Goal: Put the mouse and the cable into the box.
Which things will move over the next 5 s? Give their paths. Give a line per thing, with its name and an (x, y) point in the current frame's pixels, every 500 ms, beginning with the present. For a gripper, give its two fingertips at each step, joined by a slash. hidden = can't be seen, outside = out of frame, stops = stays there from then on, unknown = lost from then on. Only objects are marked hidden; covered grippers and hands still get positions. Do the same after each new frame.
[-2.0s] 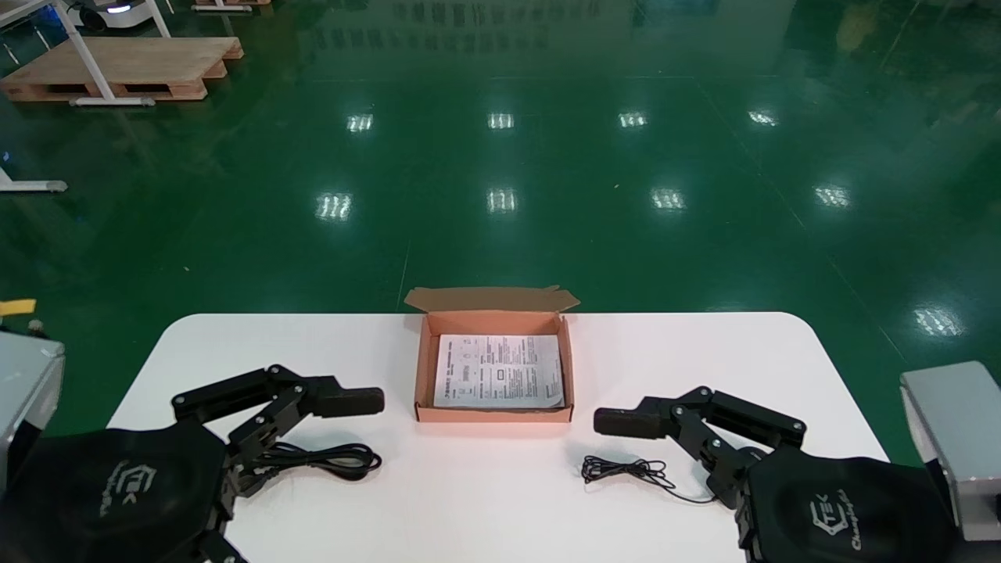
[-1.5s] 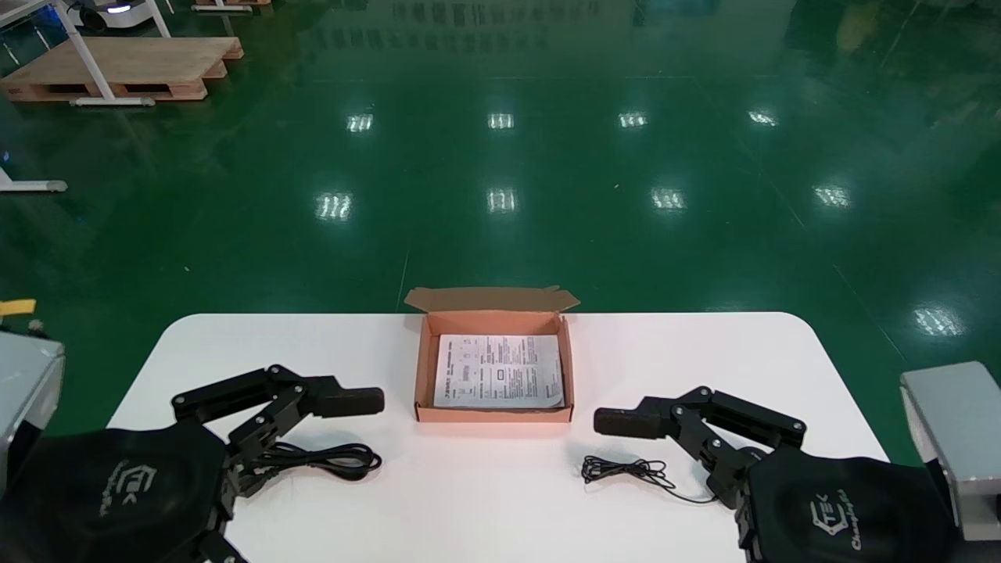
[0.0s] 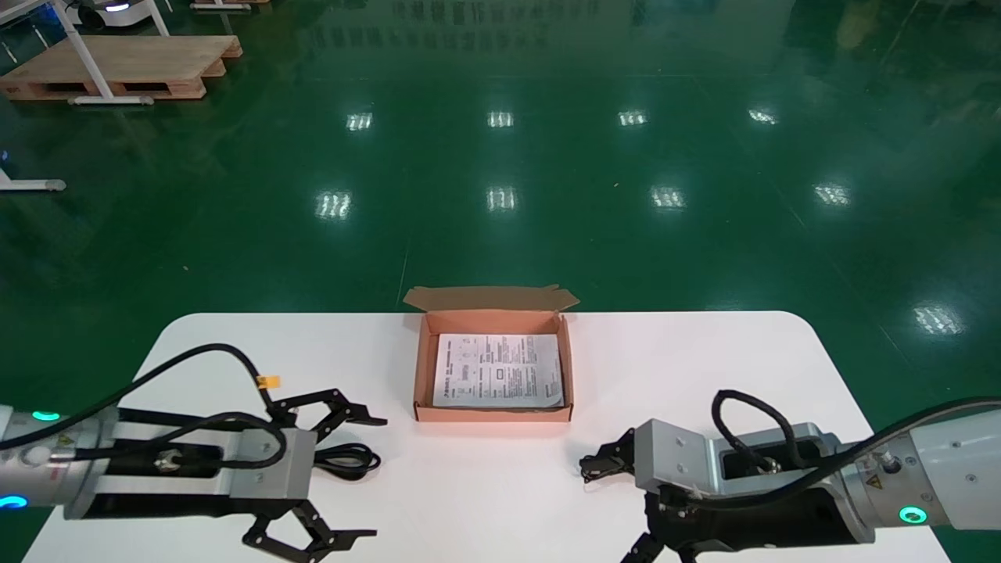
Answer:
black coiled power cable: (308, 463) (308, 463) (308, 463) (308, 463) (308, 463) (308, 463) (308, 463) (309, 462) (310, 460) (310, 460) (327, 381)
black wired mouse: (741, 474) (741, 474) (741, 474) (741, 474) (741, 474) (741, 474) (741, 474) (741, 474) (741, 474) (741, 474) (738, 440)
robot's left gripper: (351, 535)/(365, 449) (331, 517)/(346, 444) (303, 494)/(317, 433) (308, 493)/(320, 434) (308, 493)/(320, 434) (309, 493)/(320, 434) (309, 493)/(320, 434) (312, 487)/(321, 439) (317, 475)/(321, 450) (319, 466)/(320, 457) (347, 392)/(347, 383)
robot's right gripper: outside/(588, 495) outside/(605, 507) outside/(617, 522) outside/(615, 510) (617, 513)/(626, 451) (624, 502)/(632, 444) (623, 498)/(632, 442) (622, 495)/(629, 449) (621, 483)/(624, 461) (622, 475)/(623, 468) (659, 366)/(661, 362)

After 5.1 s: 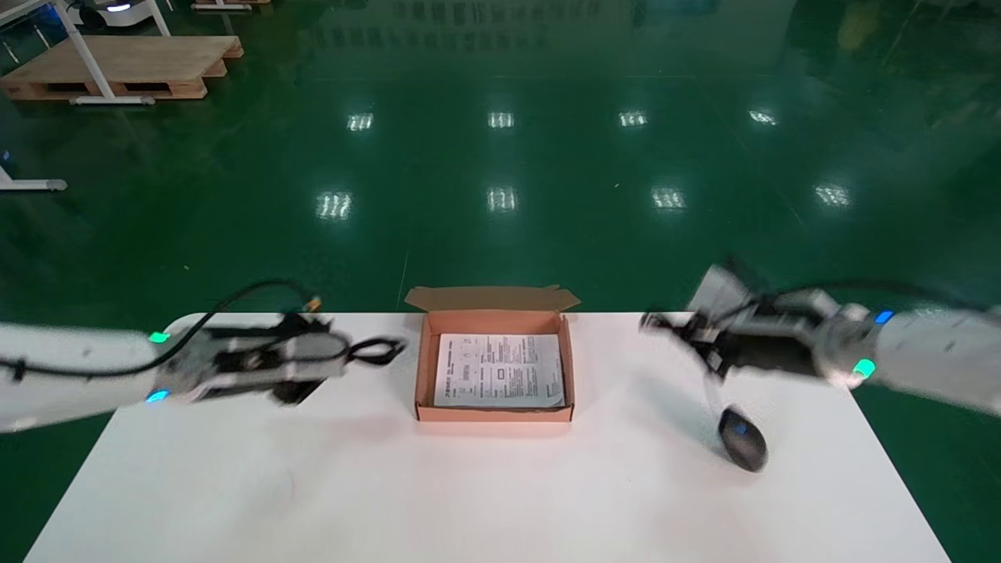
black coiled power cable: (333, 355) (488, 309) (507, 324) (503, 341) (500, 357) (498, 369) (496, 381) stops
black wired mouse: (737, 428) (708, 202) (693, 283) (683, 278) (678, 276) (681, 278) (684, 279) (665, 289) (632, 304) (503, 337) (472, 355)
robot's left gripper: (372, 369)/(372, 360) (486, 321)/(485, 312) (501, 327)/(501, 320) (511, 354)/(513, 348) (498, 359)/(500, 352) (494, 361)/(497, 351) (488, 371)/(494, 344) (474, 354)/(474, 309) (382, 278)/(368, 227) (366, 272)/(350, 221) (366, 272)/(350, 221)
robot's right gripper: (676, 322)/(679, 318) (730, 186)/(734, 181) (729, 188)/(732, 183) (729, 188)/(732, 183) (729, 188)/(732, 183) (729, 188)/(733, 183) (729, 188)/(732, 184) (729, 189)/(732, 184) (655, 224)/(658, 219) (497, 262)/(498, 256) (458, 317)/(457, 311)

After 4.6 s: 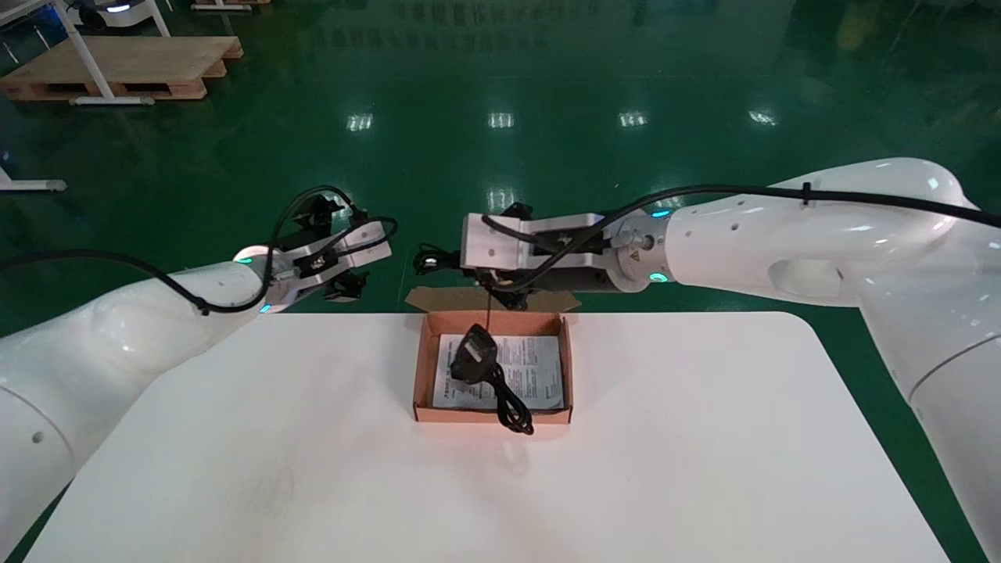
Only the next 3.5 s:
black wired mouse: (472, 344) (472, 358) (471, 372) (471, 386) stops
robot's left gripper: (366, 272)/(350, 221) (366, 272)/(350, 221) (365, 273)/(350, 222) (368, 278)/(352, 227) (404, 341)/(380, 294) (442, 379)/(411, 332) (446, 398)/(417, 339) (391, 500)/(383, 387)
robot's right gripper: (477, 272)/(477, 267) (468, 320)/(468, 314) (513, 318)/(513, 313) (511, 324)/(513, 311) (500, 362)/(511, 326) (502, 392)/(527, 336) (529, 427)/(557, 352) (585, 535)/(598, 413)

